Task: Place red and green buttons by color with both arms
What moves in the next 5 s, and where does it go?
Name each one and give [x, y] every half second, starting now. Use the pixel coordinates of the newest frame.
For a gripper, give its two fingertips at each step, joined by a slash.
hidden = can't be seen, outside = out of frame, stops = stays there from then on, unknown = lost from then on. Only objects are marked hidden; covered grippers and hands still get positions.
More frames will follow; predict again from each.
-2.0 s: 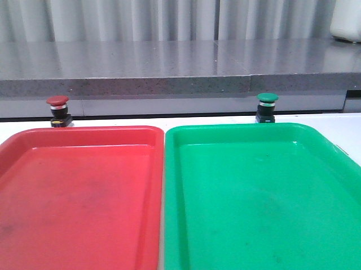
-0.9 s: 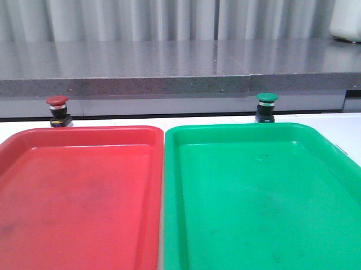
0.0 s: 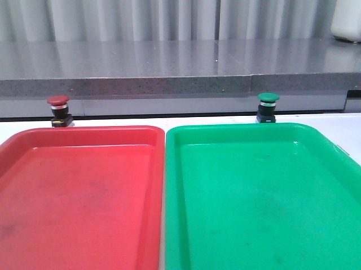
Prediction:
red push button: [59, 115] [59, 115] [59, 115] [59, 115] [59, 115] [59, 115] [53, 85] [51, 102] [50, 132] [49, 151] [48, 169]
robot's left gripper: outside outside outside outside/[33, 41] [45, 96]/[78, 98] [54, 113]/[79, 115] [53, 100]/[69, 101] [40, 61]/[59, 62] [45, 158]/[68, 159] [47, 171]/[71, 172] [42, 161]/[75, 161]

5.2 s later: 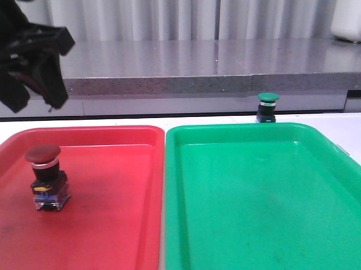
green push button: [266, 112] [266, 112] [266, 112] [266, 112] [266, 112] [266, 112] [267, 110] [271, 91] [278, 83] [280, 137] [281, 159]
robot's left gripper: [36, 109]/[65, 110] outside outside outside stops
robot's right gripper: outside outside outside outside [292, 46]/[331, 46] [258, 90]/[290, 90] [254, 109]/[275, 109] [258, 83]/[276, 84] [261, 57]/[283, 58] [259, 137]/[284, 138] [259, 150]/[283, 151]

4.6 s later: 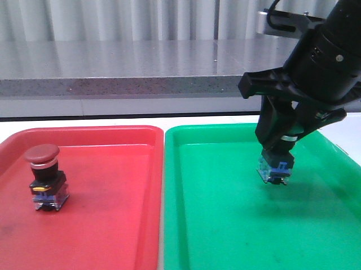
green push button: [280, 154] [281, 161] [282, 168] [283, 173] stops
robot's right gripper: [259, 140]/[284, 141] [261, 155]/[285, 155] [264, 163]/[292, 162] [259, 130]/[300, 132] [324, 33]/[324, 33] outside outside stops

